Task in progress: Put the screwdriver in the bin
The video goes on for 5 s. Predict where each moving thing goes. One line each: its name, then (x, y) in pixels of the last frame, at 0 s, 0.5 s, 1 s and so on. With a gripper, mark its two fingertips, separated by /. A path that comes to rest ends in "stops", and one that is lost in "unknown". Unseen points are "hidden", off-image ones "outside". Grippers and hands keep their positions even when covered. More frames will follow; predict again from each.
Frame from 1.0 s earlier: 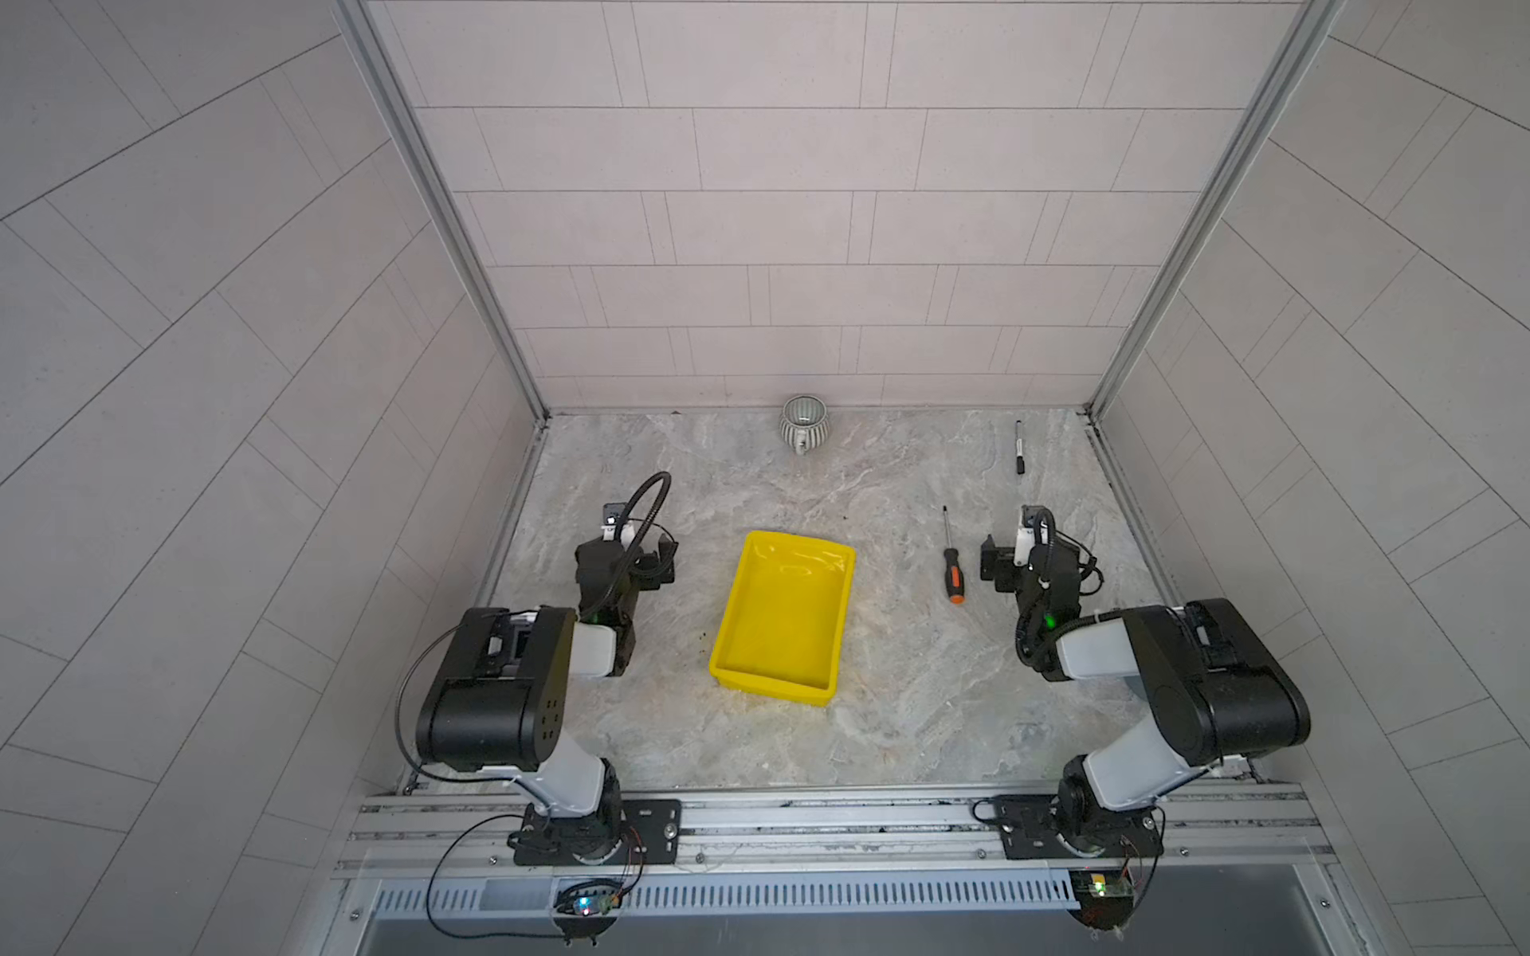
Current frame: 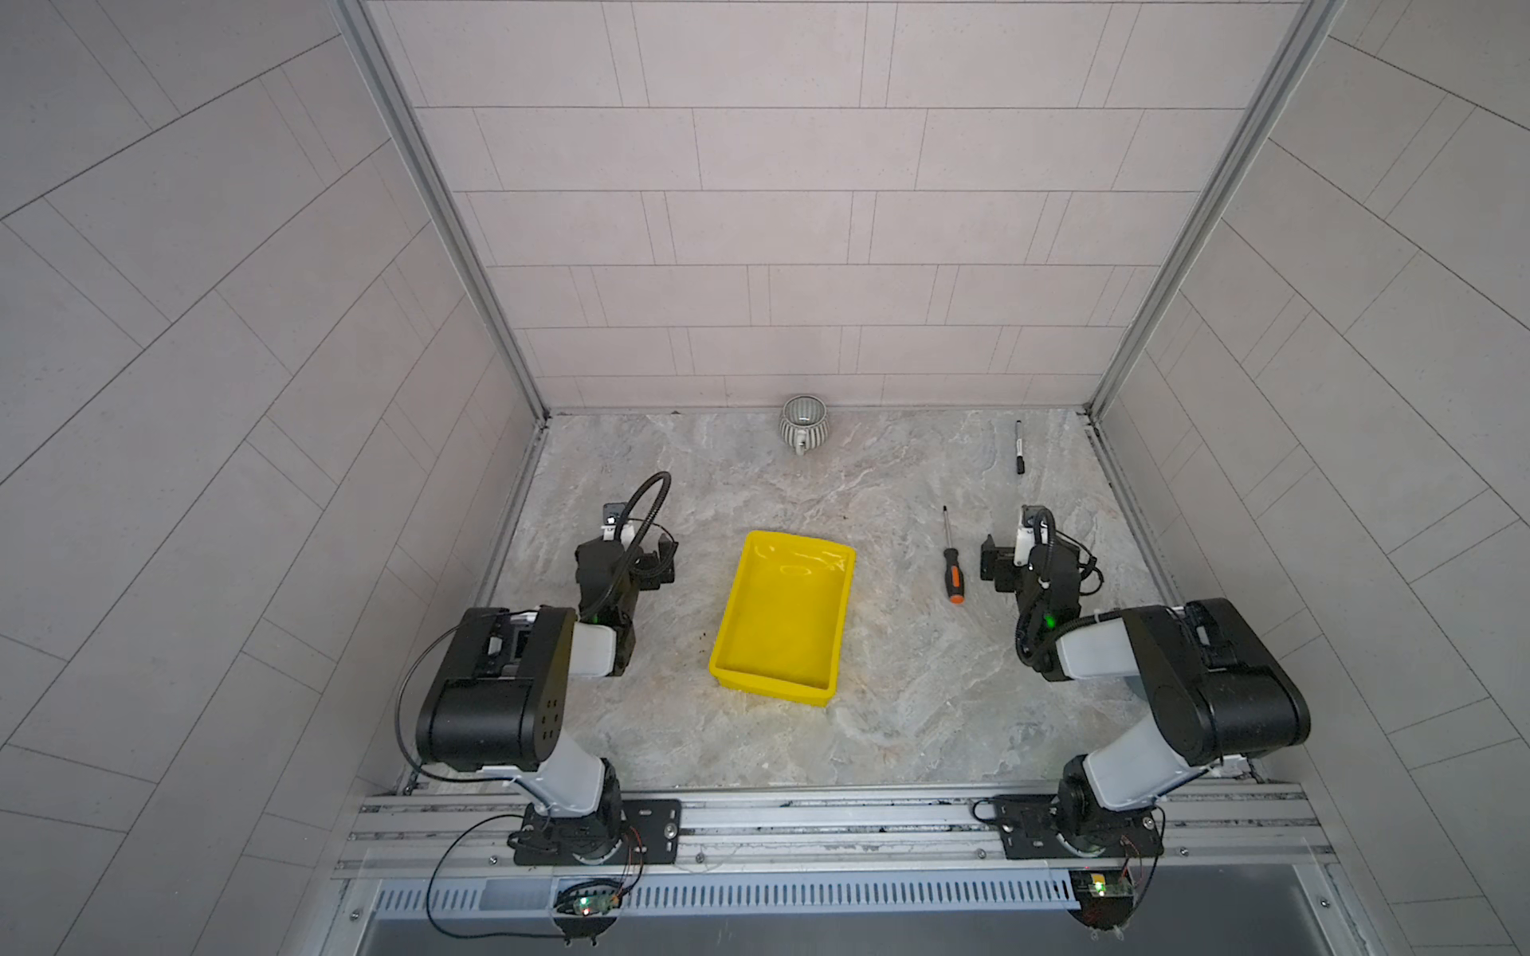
black and orange screwdriver: (952, 559) (952, 559) (952, 559) (952, 559) (952, 559) (952, 559) hidden (961, 560) (902, 566) (821, 577) (788, 592)
left gripper: (590, 540)/(669, 538) (579, 532)/(671, 526) (579, 564)/(669, 560) (575, 602)/(651, 598) (574, 613)/(644, 608) (595, 617)/(660, 612) (674, 631)/(723, 628) (750, 642)/(775, 641) (719, 631)/(756, 627) (598, 642)/(702, 630) (591, 641)/(696, 627)
right gripper: (990, 535)/(1069, 538) (1000, 525)/(1089, 531) (1023, 573)/(1113, 580) (1015, 607)/(1095, 610) (978, 596)/(1040, 595) (947, 580)/(986, 578) (953, 581)/(974, 578) (957, 587)/(976, 585) (902, 598)/(921, 594) (817, 616)/(837, 614) (781, 632)/(800, 632)

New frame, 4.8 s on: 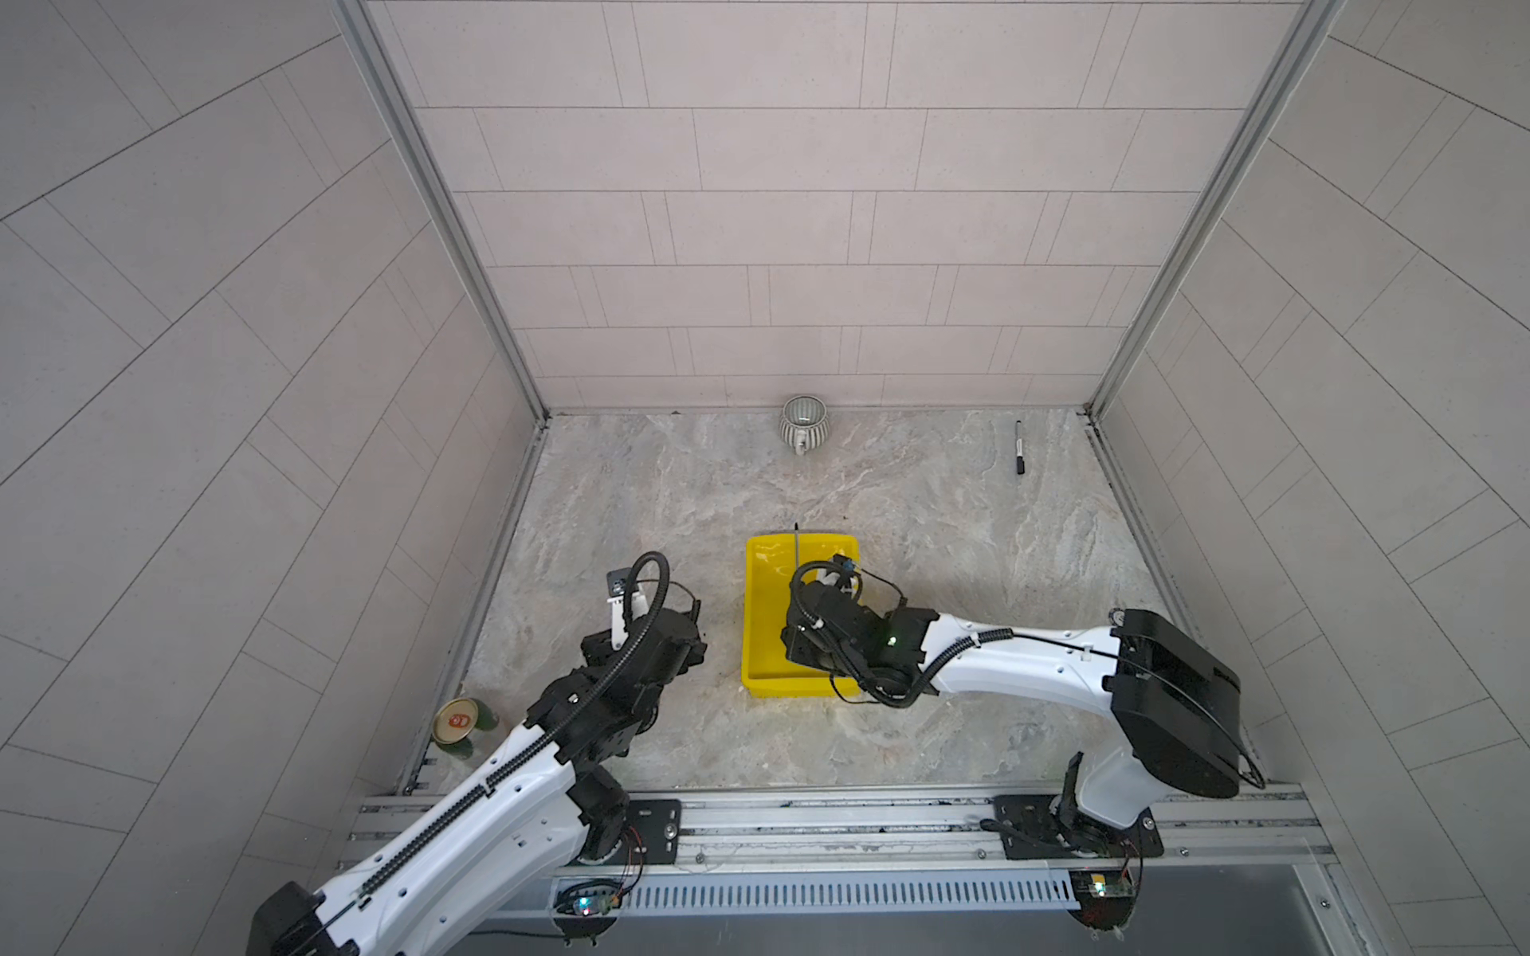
left gripper: (593, 641)/(698, 626) (589, 642)/(694, 628) (588, 643)/(693, 629) (595, 642)/(699, 627) (600, 641)/(703, 626) (602, 641)/(704, 626) (604, 639)/(707, 625) (608, 638)/(711, 621) (613, 626)/(721, 610) (608, 571)/(704, 568) (595, 559)/(683, 557)
right gripper: (789, 629)/(808, 629) (768, 636)/(787, 636) (761, 642)/(799, 638) (847, 603)/(908, 598) (955, 561)/(1031, 559) (984, 548)/(1067, 551) (980, 541)/(1064, 541) (991, 533)/(1077, 537) stops

